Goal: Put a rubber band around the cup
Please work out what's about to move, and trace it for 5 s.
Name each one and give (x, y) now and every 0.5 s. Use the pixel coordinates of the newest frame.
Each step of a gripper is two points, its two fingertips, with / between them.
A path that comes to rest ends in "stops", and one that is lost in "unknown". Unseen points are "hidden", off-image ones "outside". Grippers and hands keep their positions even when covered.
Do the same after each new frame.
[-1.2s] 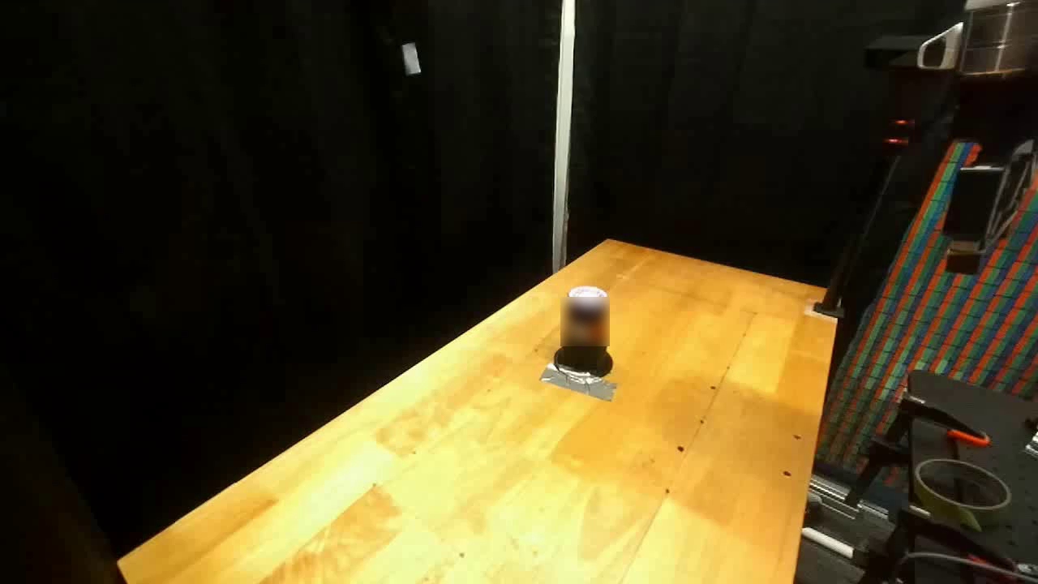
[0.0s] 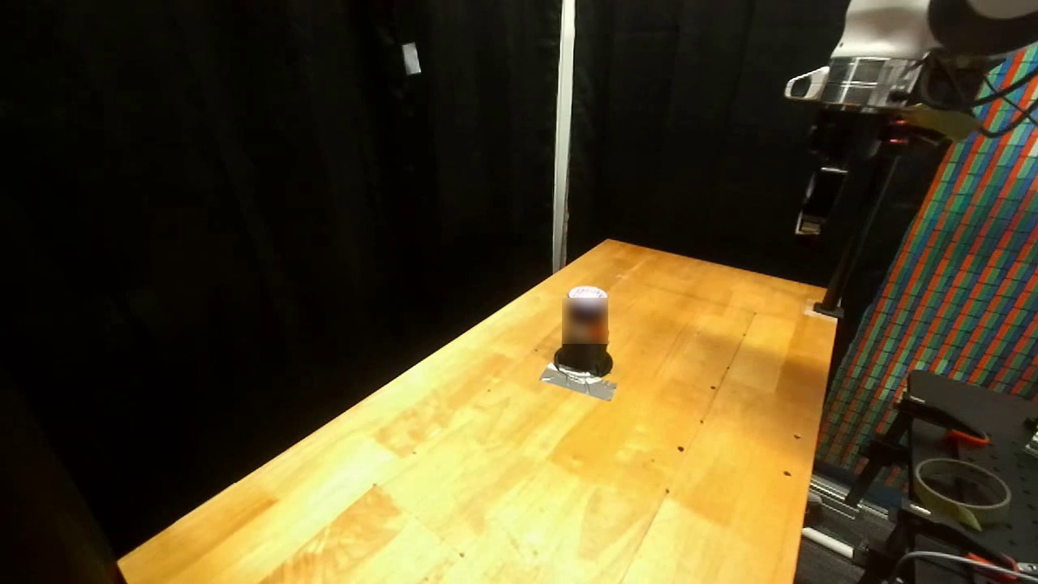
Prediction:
thin rubber band: (806, 230) (697, 268) (627, 286) (603, 287) (594, 294) (585, 301) (581, 307) (589, 309) (596, 311) stops
gripper: (805, 230)/(803, 247) (688, 263)/(696, 276) (625, 273)/(626, 290) (605, 275)/(604, 289) (587, 289)/(583, 304) (575, 301)/(570, 319) (583, 304)/(580, 324) (596, 306)/(595, 325) (624, 309)/(626, 329) (633, 313)/(635, 334) (634, 320)/(634, 329)

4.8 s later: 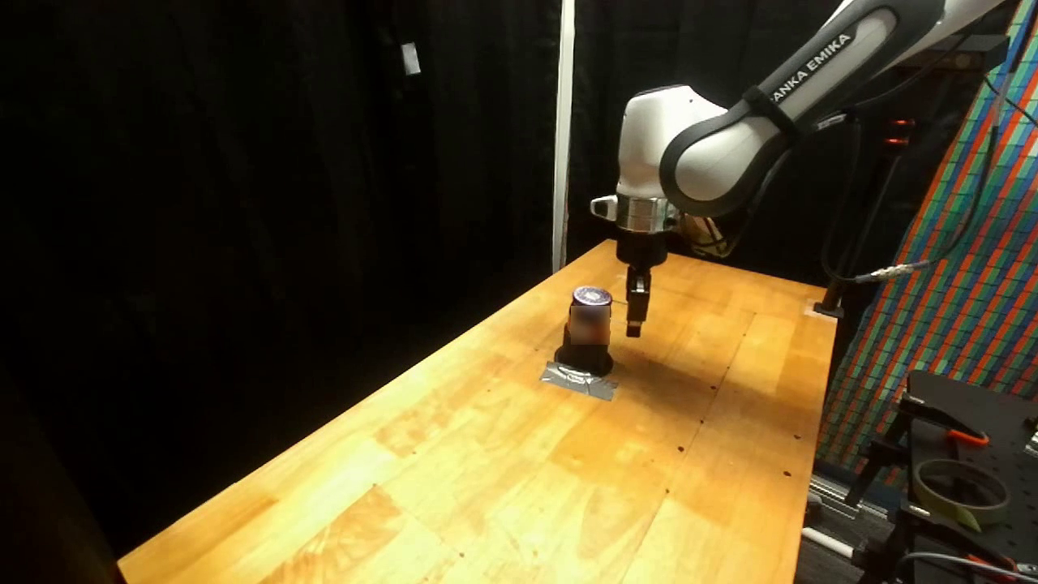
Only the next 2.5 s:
gripper: (633, 319)/(633, 335) (638, 323)/(638, 325) (641, 321)/(641, 323) (642, 310)/(641, 313) (636, 306)/(636, 310) (629, 298)/(628, 302)

